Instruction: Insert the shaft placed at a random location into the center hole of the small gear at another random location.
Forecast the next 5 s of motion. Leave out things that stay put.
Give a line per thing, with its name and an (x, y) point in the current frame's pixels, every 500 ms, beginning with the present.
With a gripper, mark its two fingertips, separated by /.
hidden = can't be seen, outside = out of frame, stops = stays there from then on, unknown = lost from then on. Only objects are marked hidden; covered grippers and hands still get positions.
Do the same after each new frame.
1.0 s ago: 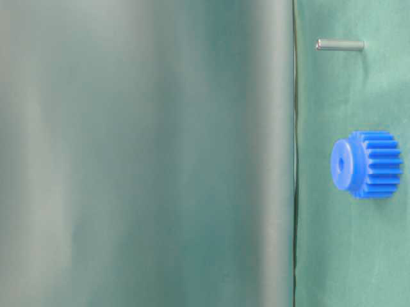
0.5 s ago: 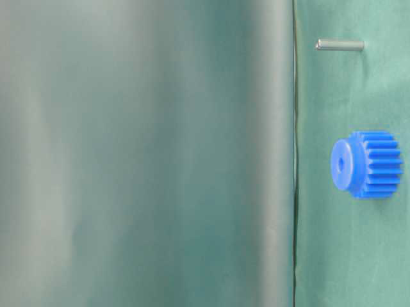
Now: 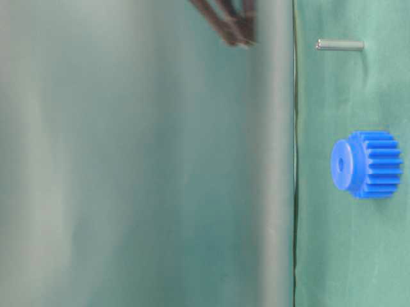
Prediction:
silver metal shaft: (340, 45) (340, 45) (340, 45) (340, 43) (318, 50) (292, 60) (281, 98) (281, 143) (301, 161) (310, 161) (288, 164)
black and white robot gripper: (248, 46)/(232, 44) (332, 57)/(314, 54) (324, 59)/(314, 56) (320, 58)/(316, 56) (297, 66)/(293, 64) (269, 77)/(266, 75) (257, 115)/(254, 112) (257, 161)/(254, 158) (278, 179)/(274, 176) (287, 179)/(283, 176) (263, 181)/(260, 178)

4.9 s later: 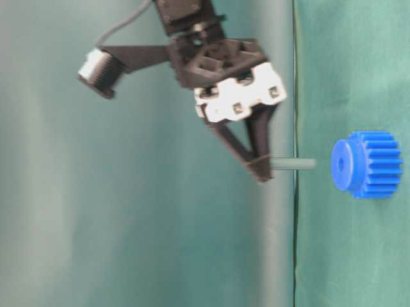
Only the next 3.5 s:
silver metal shaft: (290, 164) (283, 163) (317, 166) (347, 166) (355, 165) stops
black and white robot gripper: (265, 181)/(261, 178) (259, 181)/(255, 178) (294, 184)/(290, 181) (325, 183)/(320, 181) (336, 183)/(331, 180) (338, 184)/(322, 177) (305, 186)/(285, 174) (269, 161)/(252, 153)

